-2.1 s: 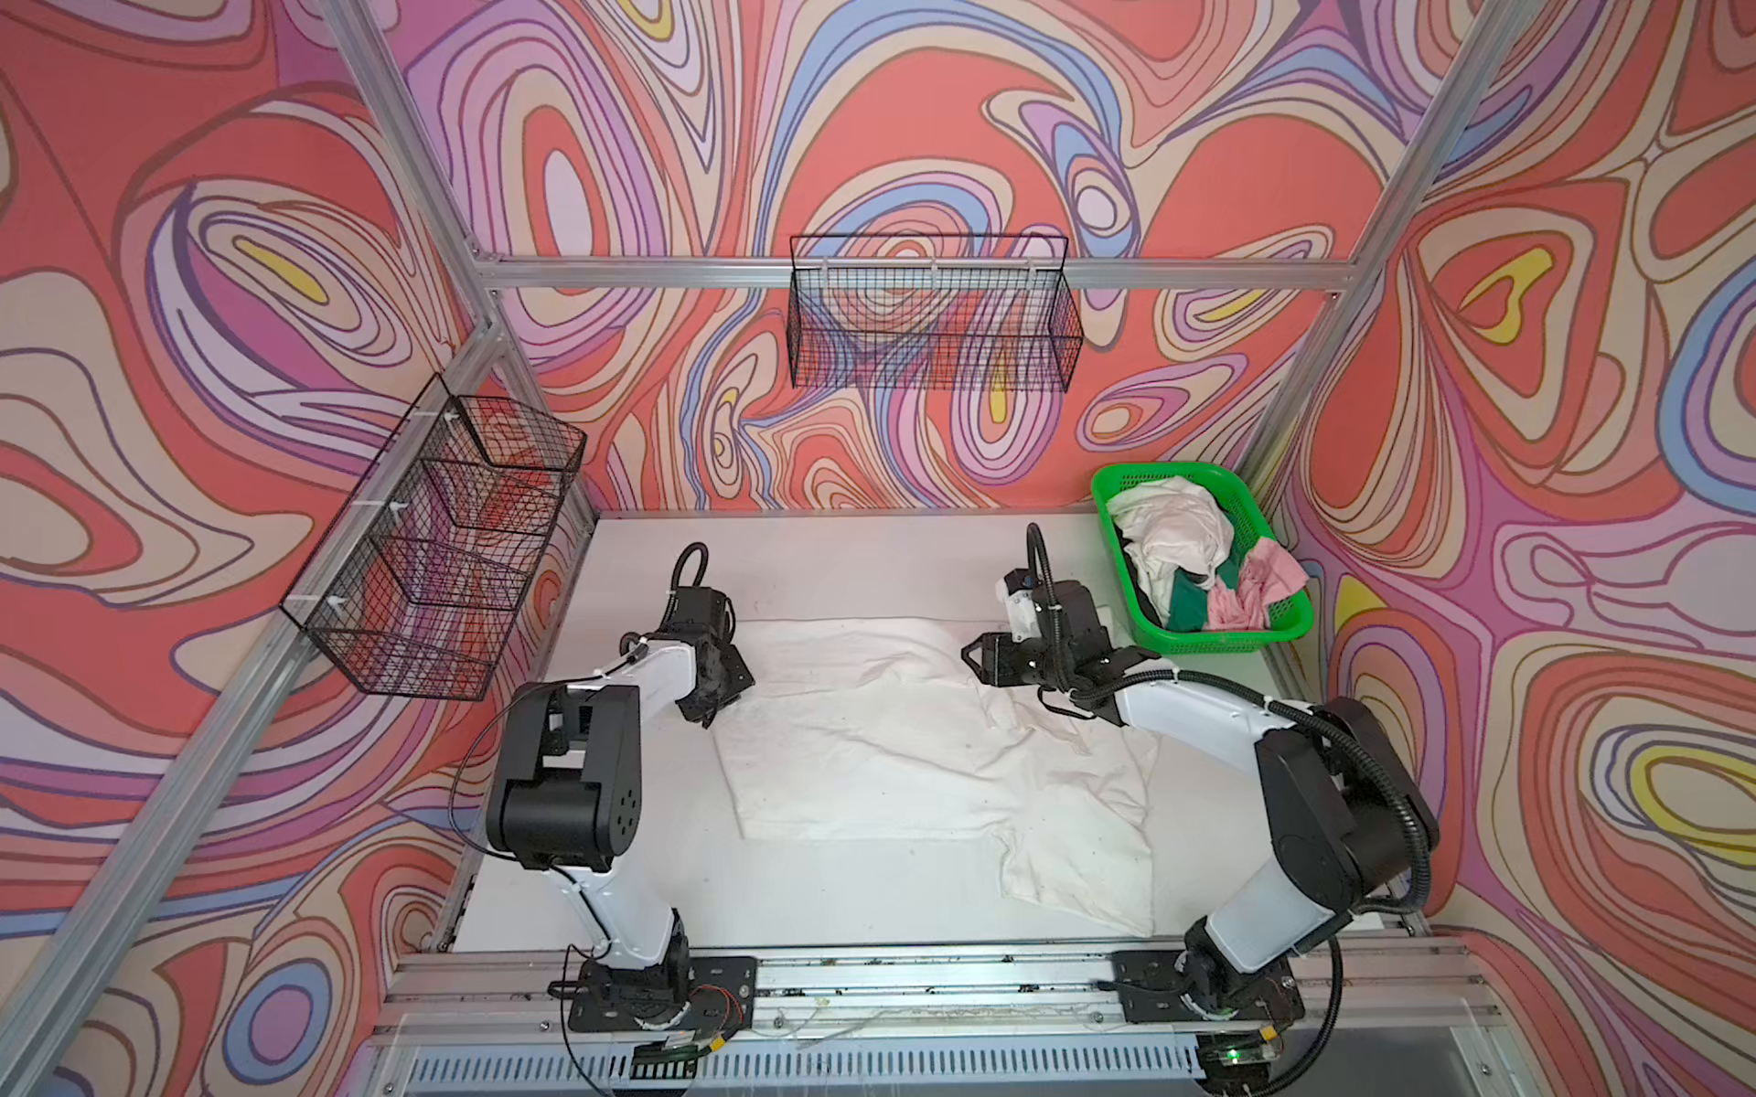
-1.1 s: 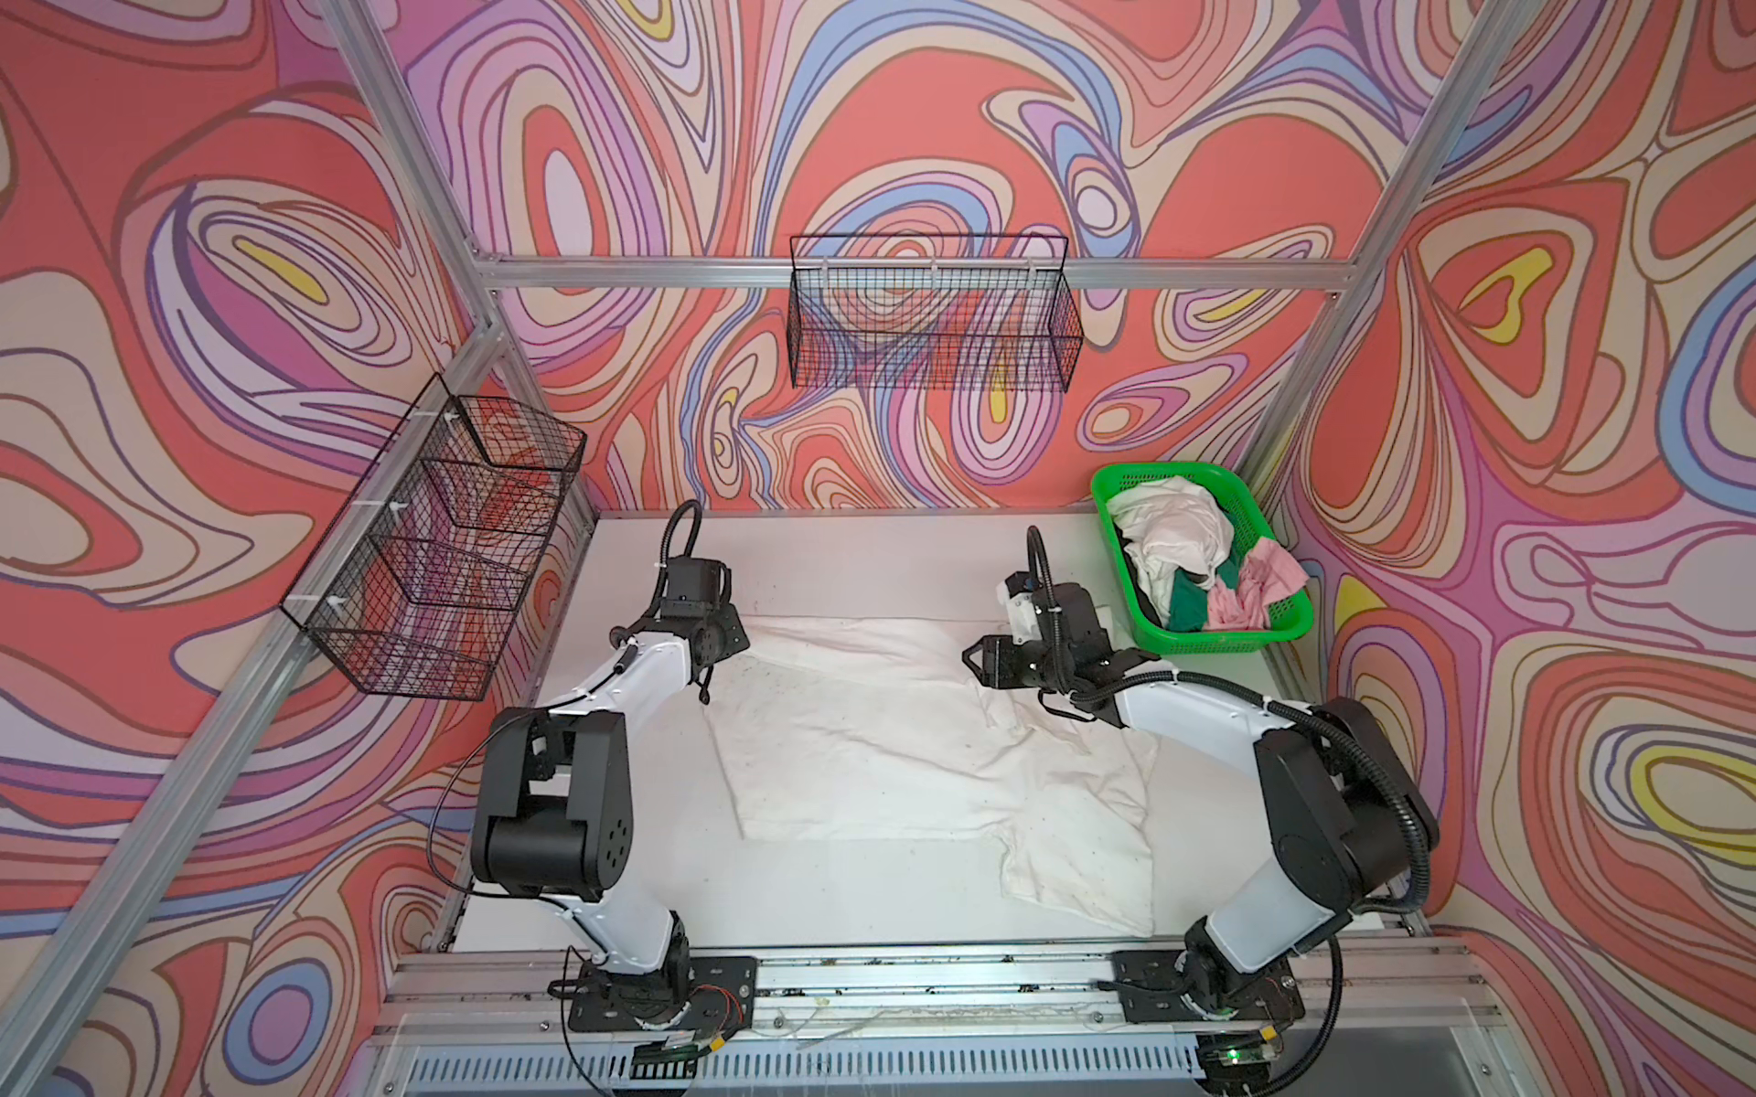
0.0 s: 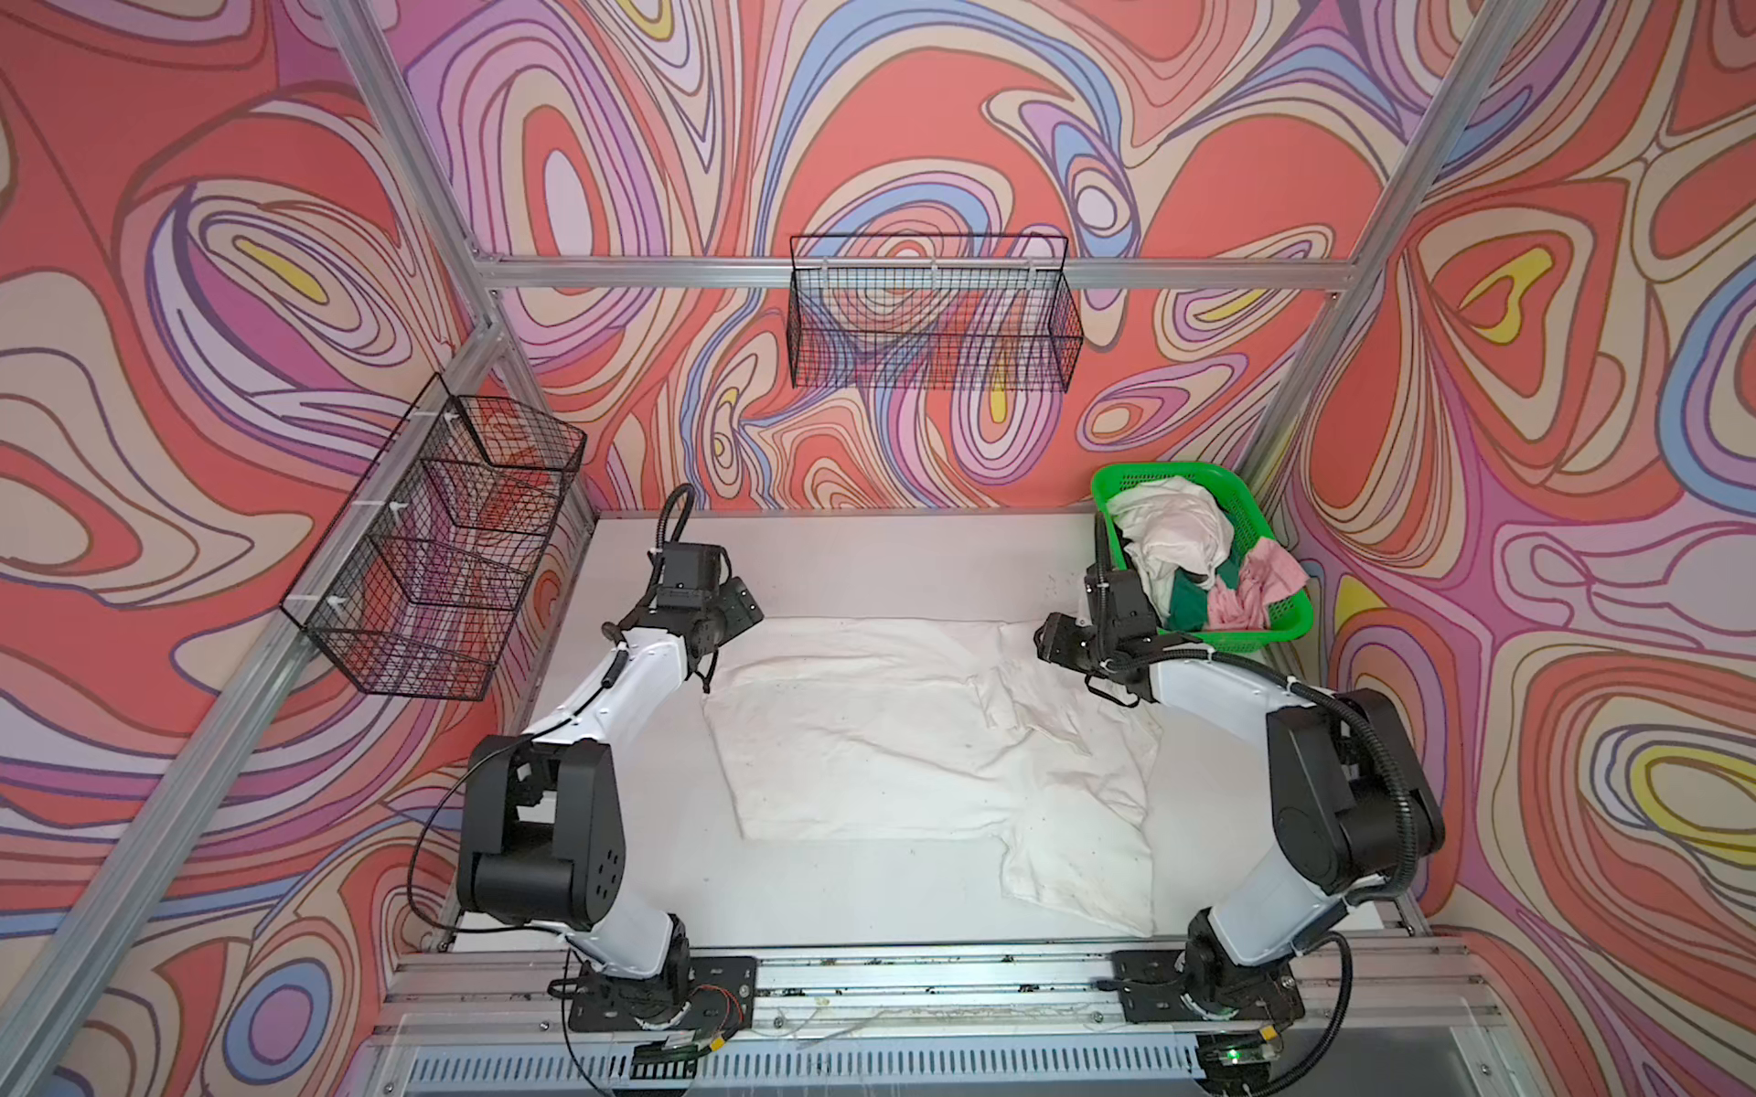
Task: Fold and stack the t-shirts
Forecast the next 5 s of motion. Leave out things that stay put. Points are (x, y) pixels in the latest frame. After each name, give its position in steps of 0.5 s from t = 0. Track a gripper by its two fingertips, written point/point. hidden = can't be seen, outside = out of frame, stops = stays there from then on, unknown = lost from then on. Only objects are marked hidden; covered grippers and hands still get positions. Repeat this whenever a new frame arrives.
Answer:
white t-shirt: (941, 749) (941, 749) (941, 749) (941, 730) (941, 722) stops
robot's left gripper: (698, 634)/(747, 603) (758, 642)/(805, 617) (742, 661)/(789, 635) (740, 646)/(786, 623) (722, 614)/(778, 580) (648, 725)/(694, 669) (622, 788)/(660, 724) (620, 791)/(658, 728) (627, 790)/(664, 732) (655, 783)/(697, 733) (719, 786)/(764, 745)
robot's right gripper: (1036, 636)/(1066, 646) (1041, 635)/(1071, 647) (1056, 634)/(1084, 649) (1050, 619)/(1077, 635) (1060, 601)/(1091, 618) (899, 723)/(937, 712) (737, 807)/(770, 776) (746, 812)/(765, 794) (753, 792)/(753, 792) (797, 708)/(797, 708) (802, 697)/(802, 697)

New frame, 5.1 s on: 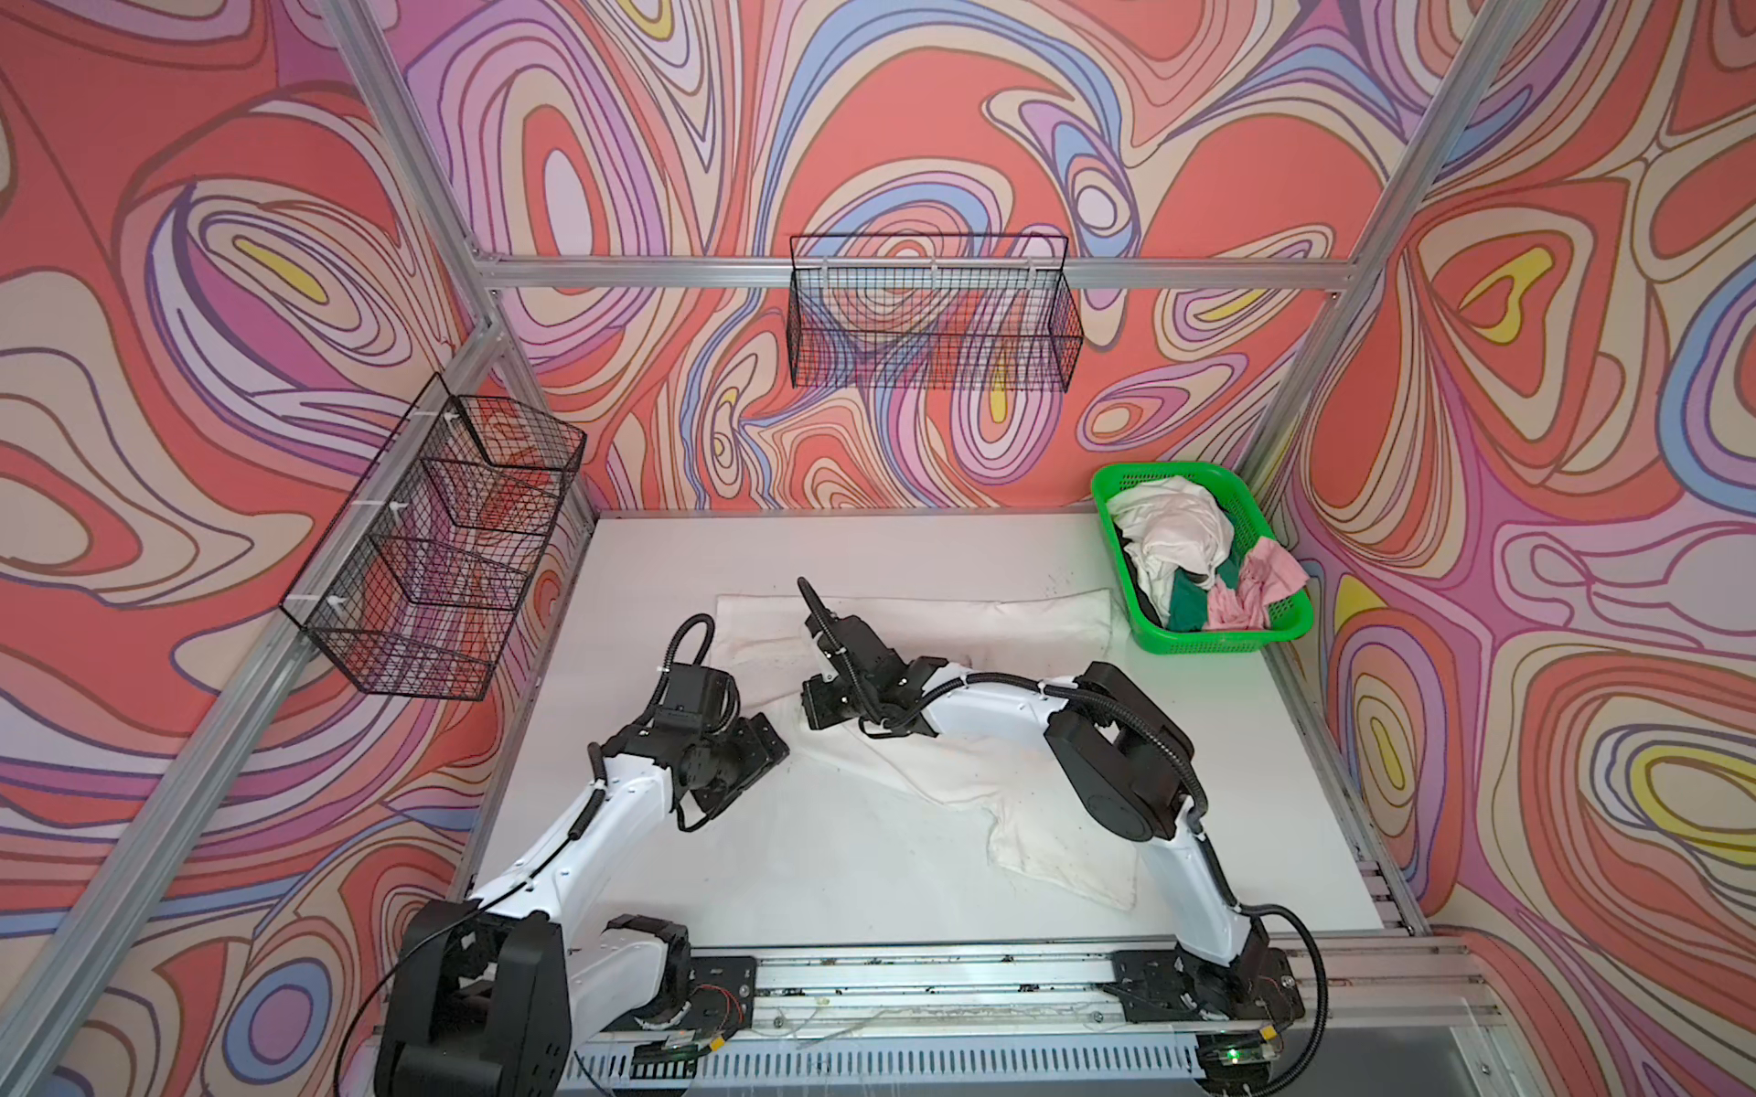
white t-shirt: (949, 713) (949, 713) (949, 713) (949, 713) (949, 713) (948, 714) (942, 719) (930, 728) (923, 732) (915, 737) (908, 740)
robot's left gripper: (742, 787)/(786, 749) (760, 769)/(798, 749) (769, 748)/(797, 737) (784, 739)/(787, 738) (779, 745)/(781, 744) (778, 752)/(784, 750) (755, 738)/(757, 737) (699, 781)/(700, 780) (686, 800)/(687, 799) (670, 812)/(671, 811) (663, 817)/(665, 816)
robot's right gripper: (802, 699)/(802, 699) (803, 708)/(803, 708) (801, 707)/(801, 707) (802, 708)/(802, 708) (799, 711)/(799, 711) (801, 715)/(801, 715) (815, 709)/(834, 703) (942, 715)/(990, 715) (1078, 808)/(1135, 827) (1104, 878)/(1144, 899) (1102, 898)/(1115, 906)

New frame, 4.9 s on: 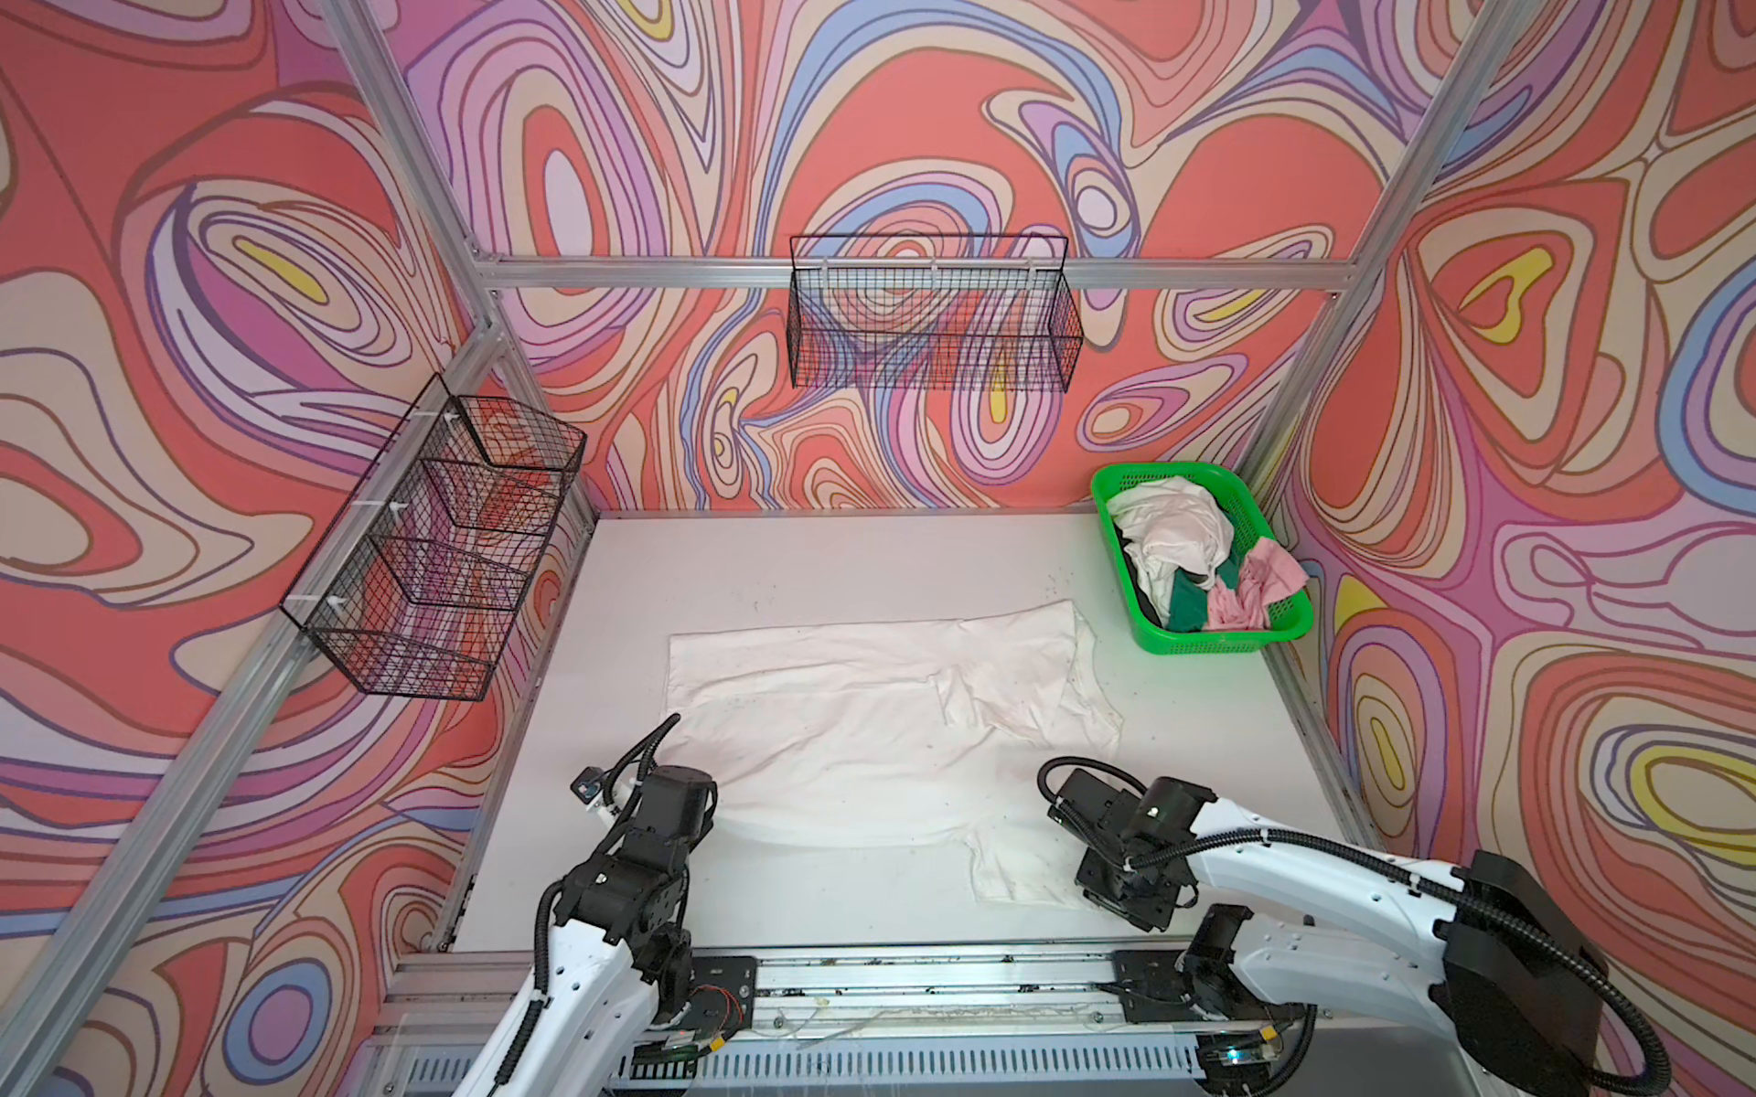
white t-shirt: (908, 740) (905, 735) (901, 723) (900, 709) (899, 704) (895, 700) (891, 696) stops
robot's left gripper: (663, 817)/(665, 816) (662, 816)/(663, 814) (657, 805)/(659, 804) (660, 786)/(662, 785) (669, 778)/(670, 777) (674, 762)/(676, 761) (675, 748)/(676, 747) (676, 739)/(678, 738) (666, 738)/(679, 729) (652, 736)/(683, 712) (642, 738)/(675, 711)
robot's right gripper: (1102, 898)/(1123, 909) (1098, 864)/(1098, 864) (1099, 746)/(1099, 746) (1079, 685)/(1079, 685) (1064, 646)/(1064, 646) (1044, 625)/(1044, 625) (1037, 613)/(1037, 613) (1030, 603)/(1030, 603) (1023, 593)/(1023, 593) stops

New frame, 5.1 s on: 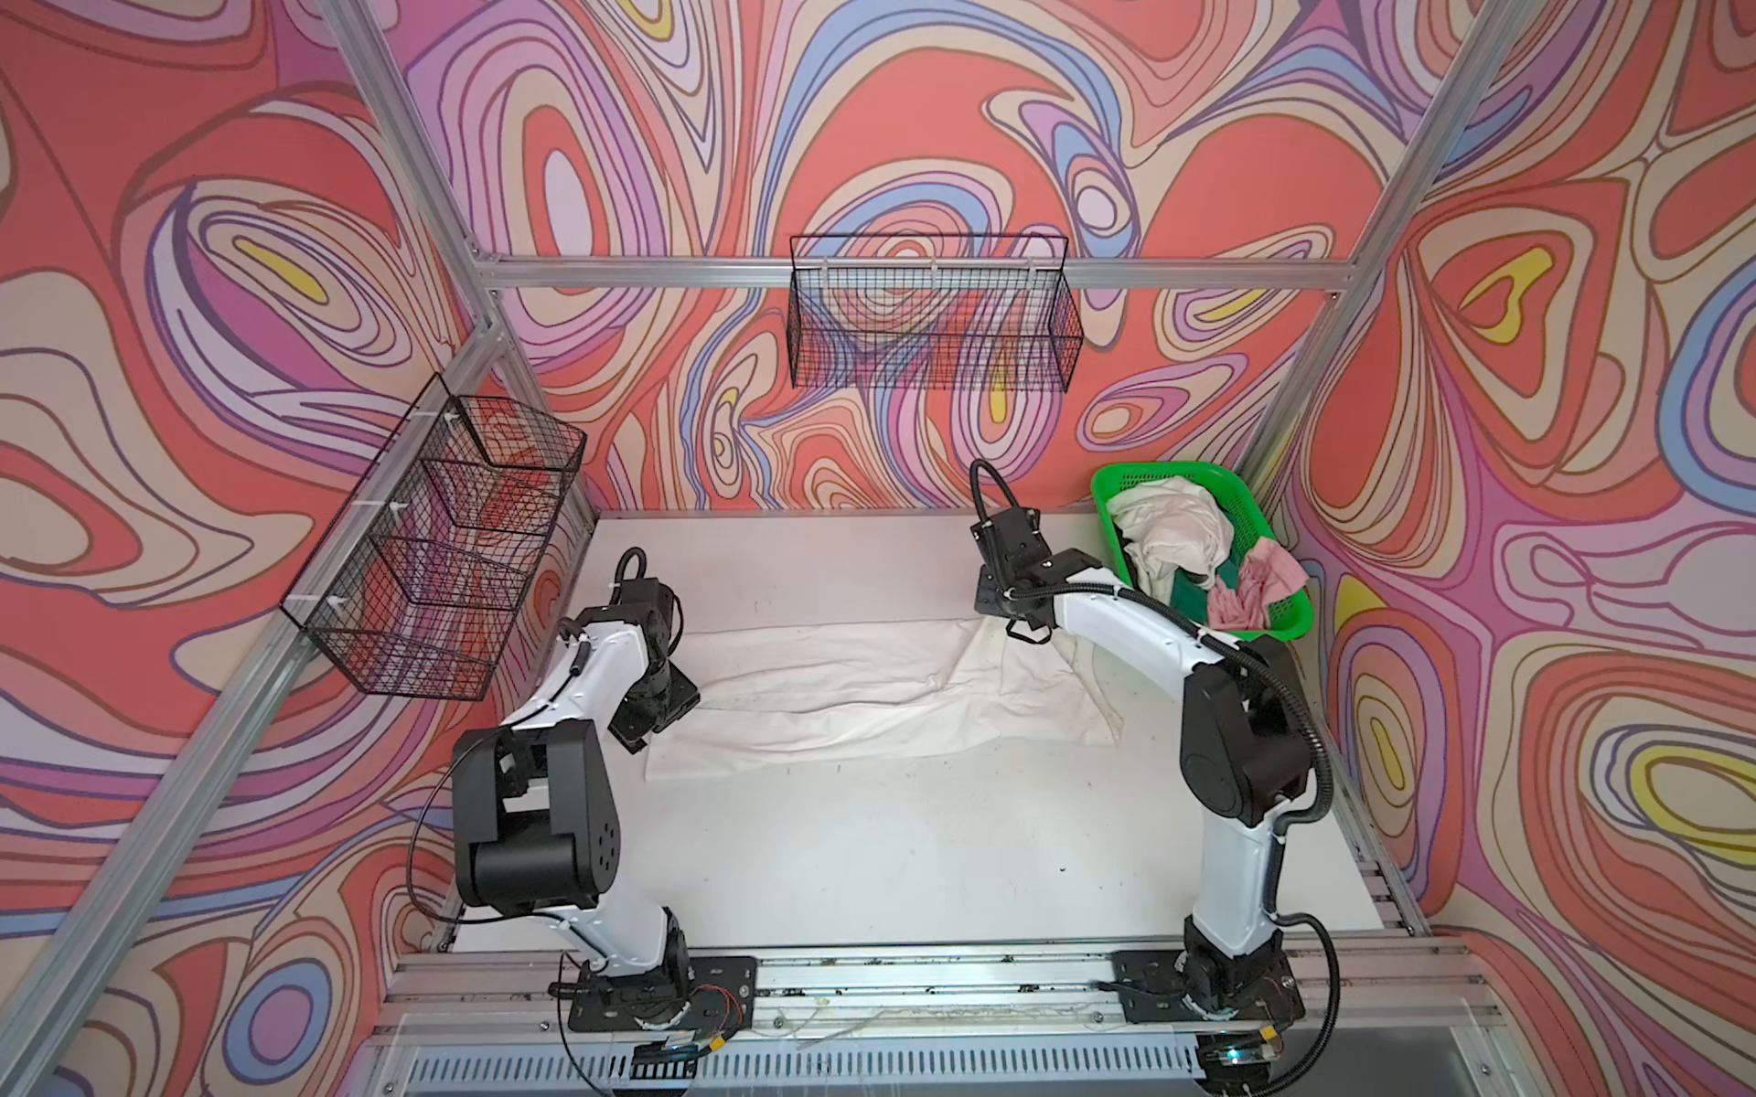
robot's left gripper: (639, 746)/(675, 717) (628, 764)/(669, 729) (625, 770)/(667, 734) (600, 783)/(658, 730) (603, 787)/(661, 732) (608, 785)/(666, 730) (609, 784)/(666, 728) (614, 784)/(671, 729) (627, 784)/(683, 730) (645, 806)/(699, 753) (650, 821)/(703, 769)
robot's right gripper: (1009, 594)/(1009, 594) (1016, 613)/(1016, 613) (1015, 609)/(1015, 609) (999, 603)/(1031, 609) (985, 666)/(1007, 675) (982, 666)/(982, 666) (931, 645)/(931, 645) (904, 645)/(917, 649) (986, 611)/(1016, 621) (1036, 685)/(1066, 696) (1050, 677)/(1078, 688)

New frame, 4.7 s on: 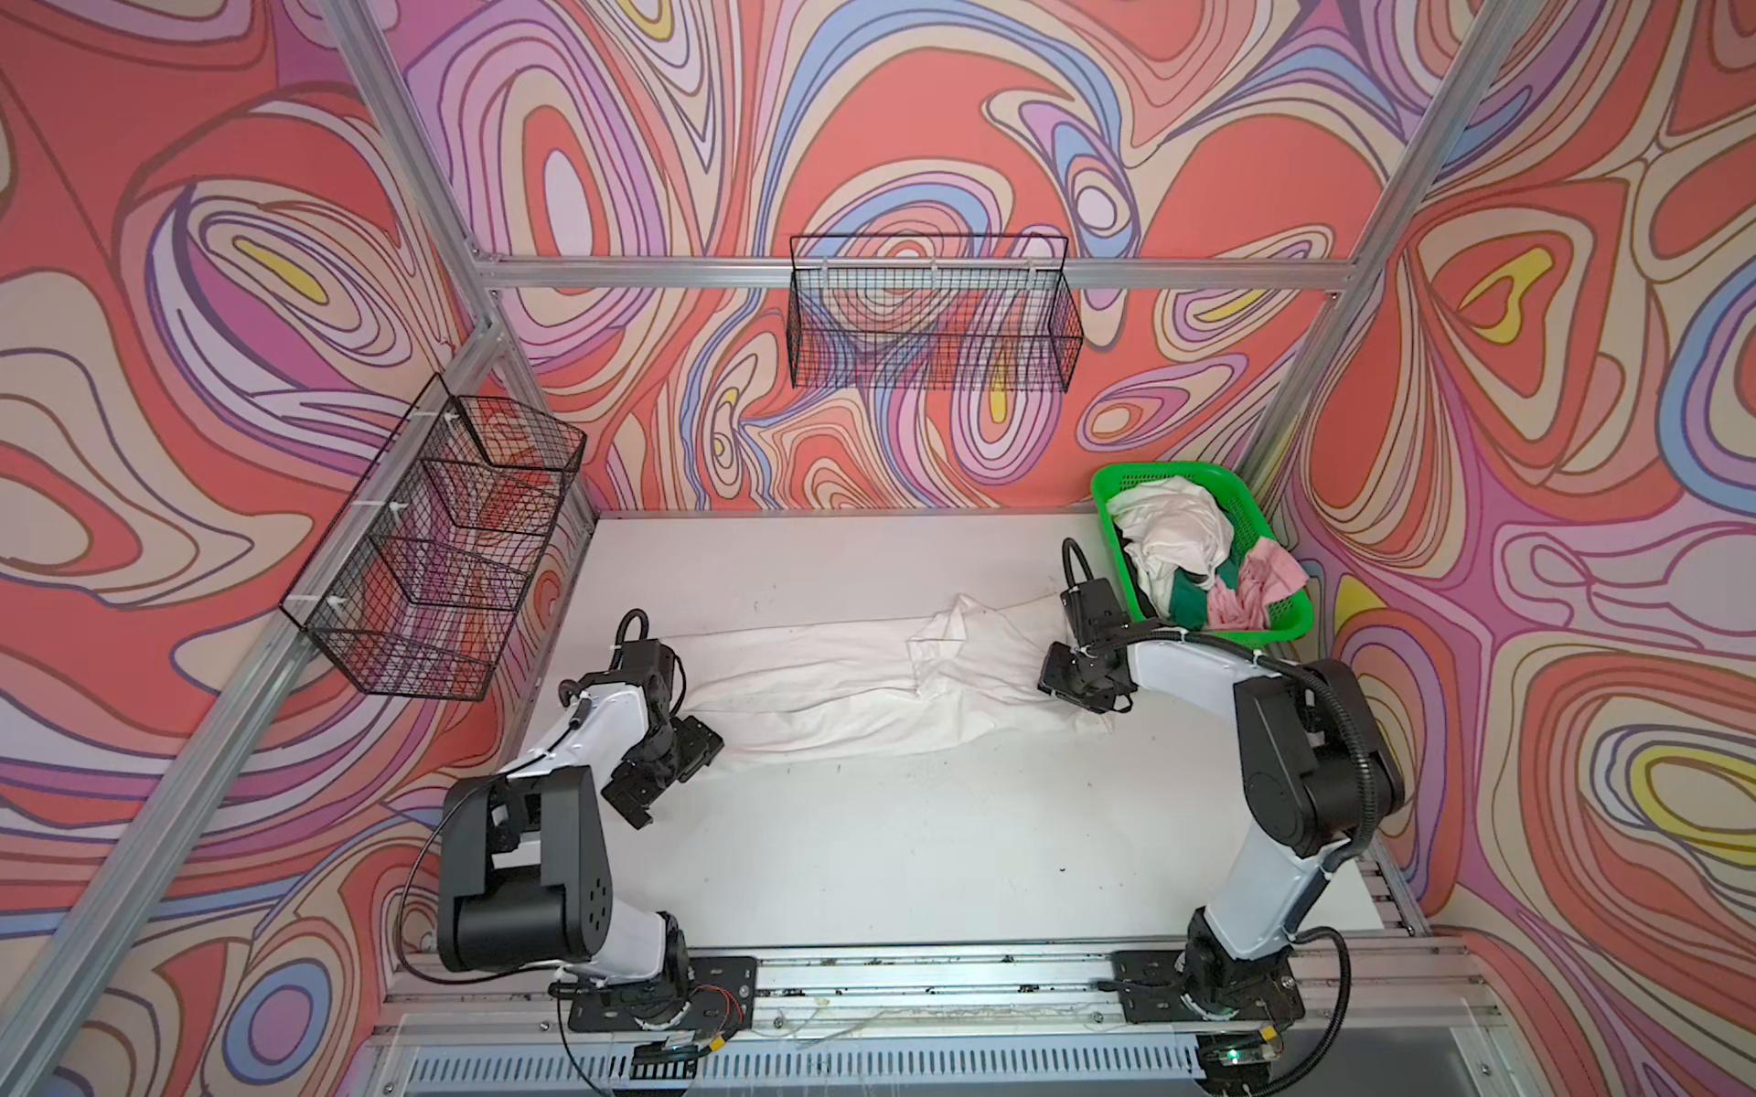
robot's left gripper: (651, 817)/(705, 765) (648, 822)/(702, 770) (647, 821)/(700, 769) (647, 821)/(701, 770) (648, 766)/(704, 714) (666, 738)/(721, 698) (680, 771)/(734, 728) (725, 841)/(783, 793) (750, 876)/(810, 821) (694, 778)/(759, 734) (691, 776)/(754, 744)
robot's right gripper: (1043, 684)/(1072, 695) (1050, 664)/(1079, 676) (1062, 688)/(1091, 702) (1065, 678)/(1098, 691) (1030, 628)/(1063, 643) (997, 644)/(1028, 658) (990, 611)/(1021, 623) (972, 576)/(1002, 584) (973, 579)/(1005, 585) (976, 606)/(1010, 614) (967, 637)/(998, 647)

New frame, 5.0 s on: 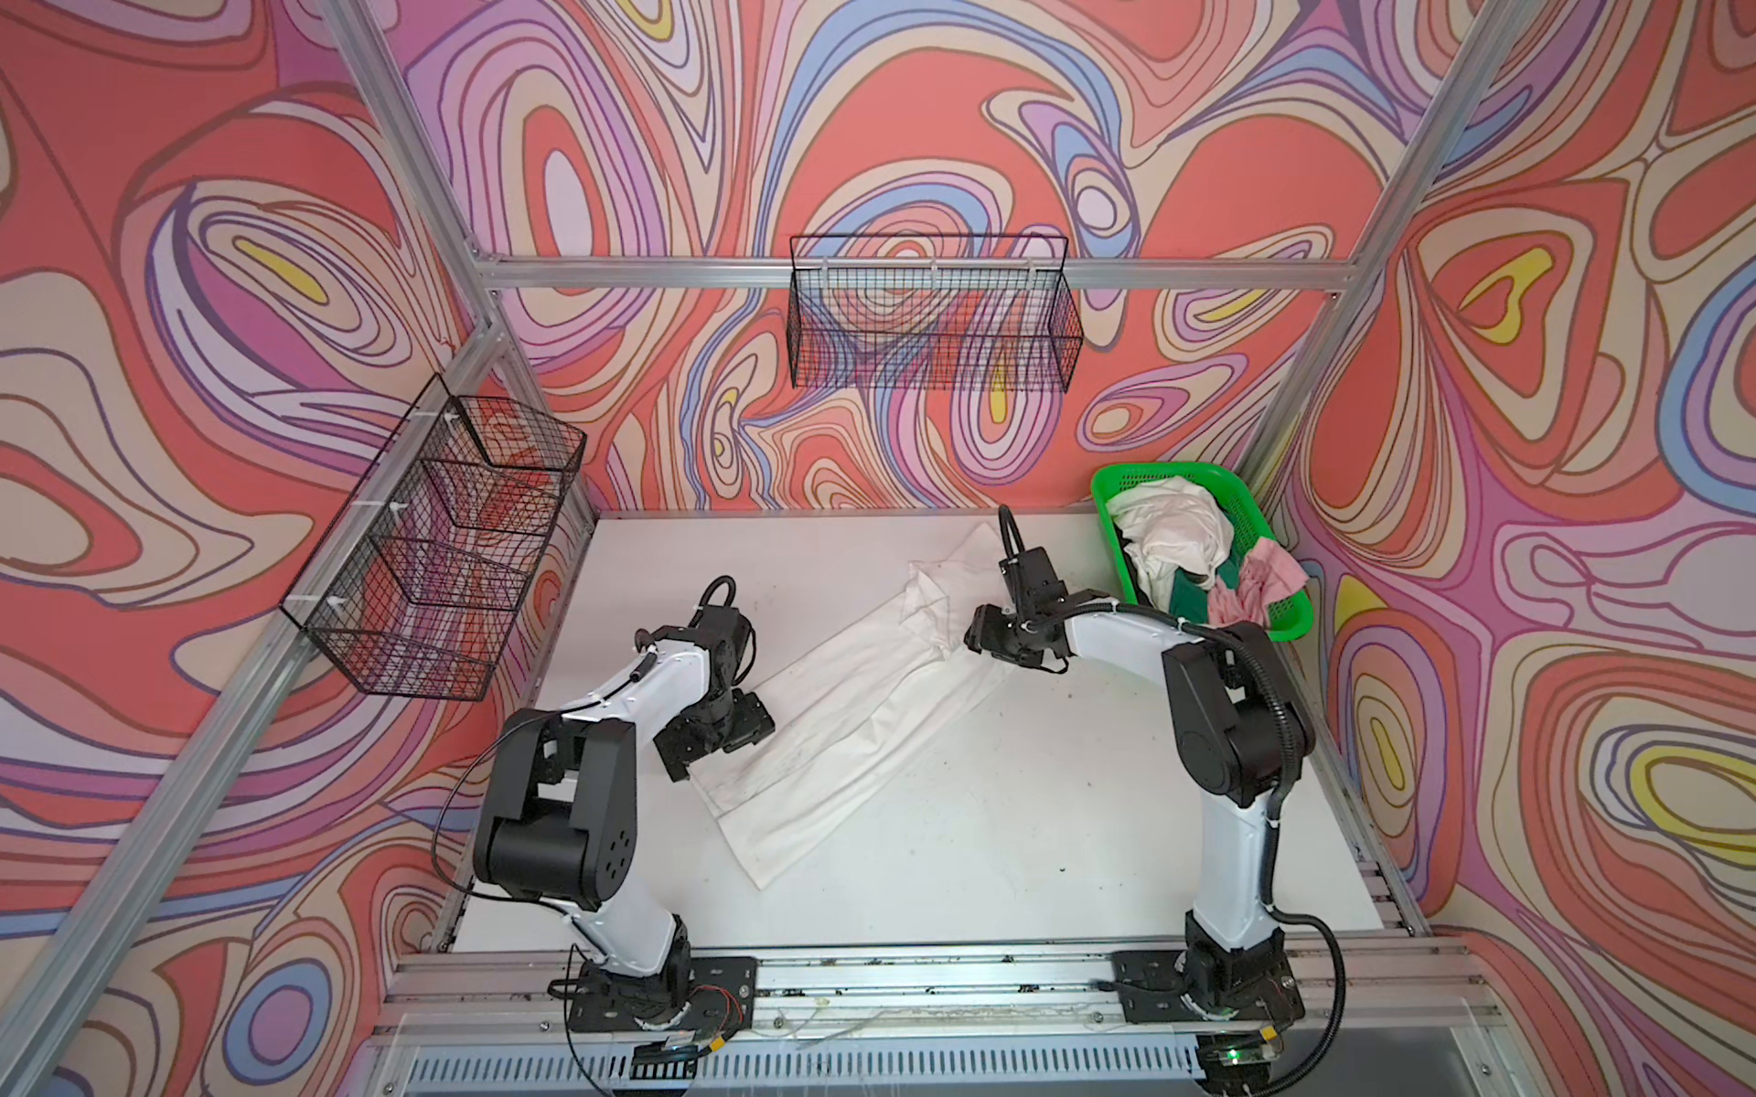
white t-shirt: (878, 688) (878, 686) (900, 683) (897, 685) (892, 688) (892, 688) (926, 701) (974, 717) stops
robot's left gripper: (690, 774)/(753, 742) (721, 796)/(780, 761) (760, 899)/(824, 859) (718, 800)/(782, 753) (665, 795)/(731, 749) (656, 786)/(725, 743) (654, 785)/(722, 742) (683, 801)/(745, 755) (705, 788)/(763, 742) (725, 766)/(783, 725) (728, 768)/(785, 728)
robot's right gripper: (967, 638)/(998, 648) (969, 609)/(999, 619) (962, 598)/(993, 604) (930, 616)/(964, 619) (857, 745)/(890, 744) (830, 815)/(864, 809) (866, 819)/(901, 815) (996, 834)/(1036, 838) (966, 654)/(1013, 659) (948, 580)/(974, 580) (942, 591)/(956, 590)

